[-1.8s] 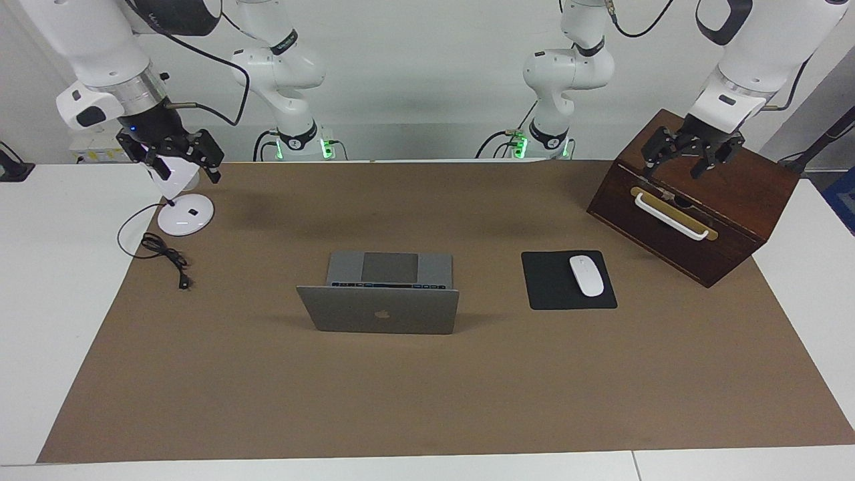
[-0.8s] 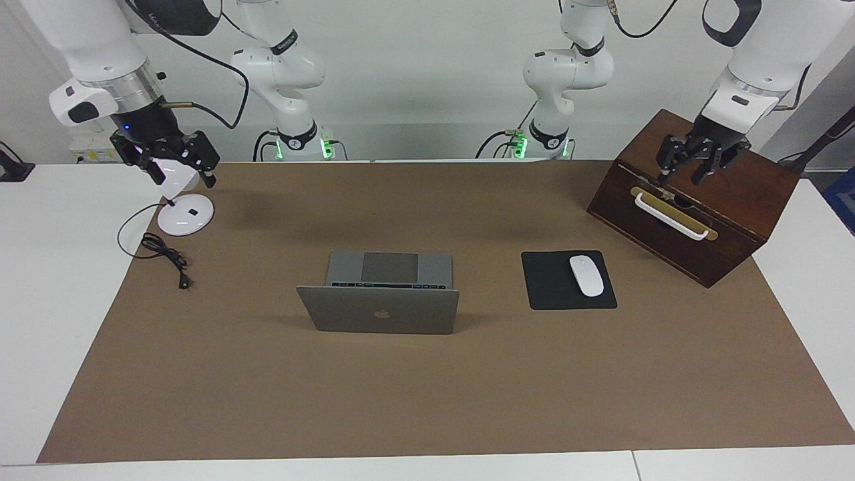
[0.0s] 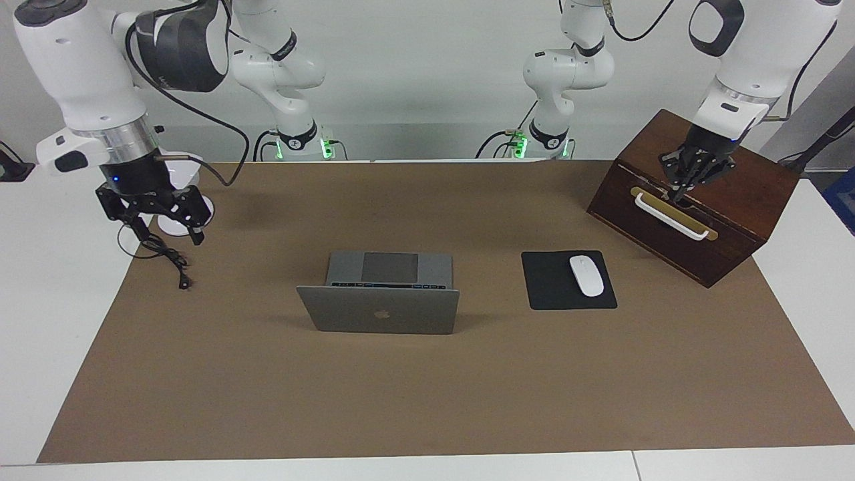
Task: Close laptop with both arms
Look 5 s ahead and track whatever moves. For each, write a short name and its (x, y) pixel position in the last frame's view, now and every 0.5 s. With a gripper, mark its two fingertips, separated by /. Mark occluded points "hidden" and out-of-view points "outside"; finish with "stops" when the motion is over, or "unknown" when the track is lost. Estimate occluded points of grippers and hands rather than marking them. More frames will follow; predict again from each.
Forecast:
robot's left gripper: (675, 196)/(676, 196) (623, 211)/(624, 212) (564, 222)/(565, 222) (517, 219)/(518, 219) (480, 235)/(480, 235) (467, 257)/(468, 257) (451, 267)/(451, 267) (444, 266)/(444, 266) stops
robot's right gripper: (147, 237)/(198, 241) (155, 298)/(210, 300) (250, 338)/(266, 339) (336, 321)/(336, 321) (365, 321)/(365, 321) (371, 319)/(371, 319) (373, 313)/(373, 313) (374, 310)/(374, 310) (371, 293)/(371, 293) (366, 278)/(367, 278) (369, 278)/(369, 278)

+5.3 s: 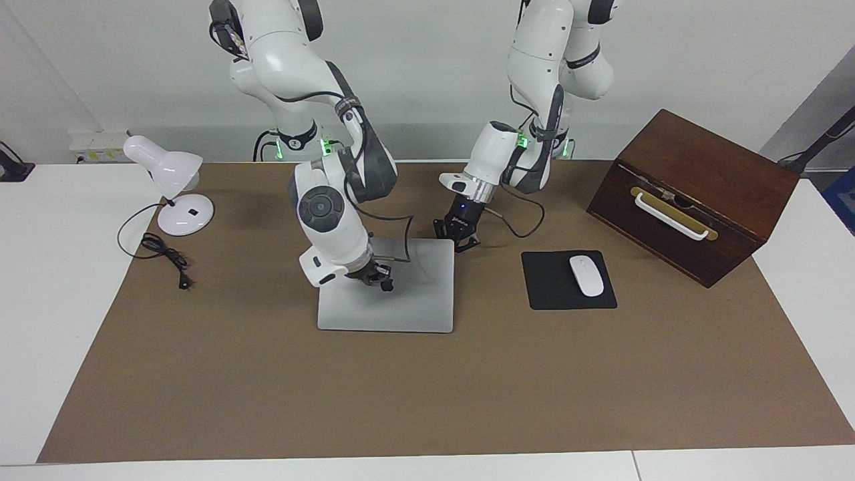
robot's left gripper: (443, 263)/(443, 264) (443, 263)/(443, 264) (443, 263)/(444, 263) (443, 263)/(444, 263) (443, 263)/(444, 263) (446, 262)/(446, 262) (469, 252)/(469, 252) (501, 216)/(502, 217) (531, 192)/(531, 192) (559, 181)/(581, 186) (606, 179)/(649, 184)
robot's right gripper: (369, 282)/(369, 282) (371, 285)/(371, 285) (371, 286)/(371, 286) (371, 286)/(371, 286) (357, 285)/(358, 285) (256, 303)/(260, 303) (172, 259)/(216, 260) (174, 204)/(224, 208) (186, 199)/(234, 203) (187, 199)/(234, 203) (176, 189)/(225, 192)

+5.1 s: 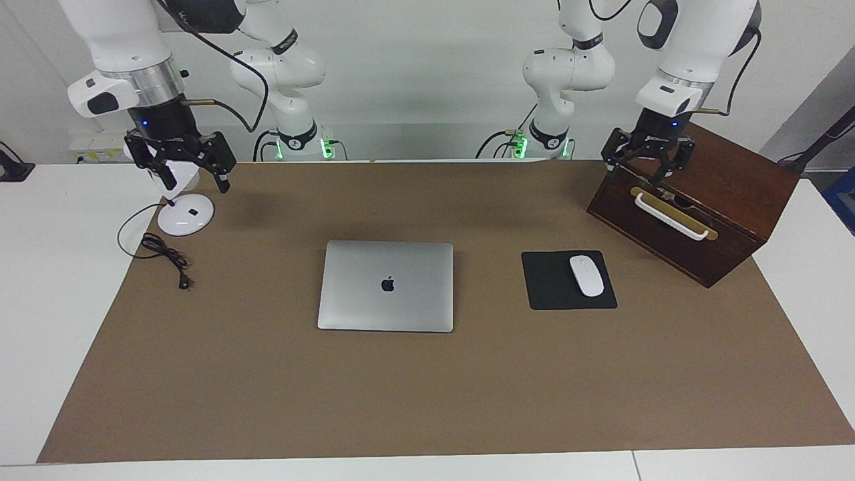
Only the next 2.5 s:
robot's left gripper: (613, 179)/(656, 183) (651, 175)/(695, 177) (652, 184)/(697, 185) (656, 192)/(700, 192) stops
robot's right gripper: (174, 187)/(224, 190) (172, 187)/(222, 190) (179, 190)/(227, 193) (194, 190)/(240, 193) stops

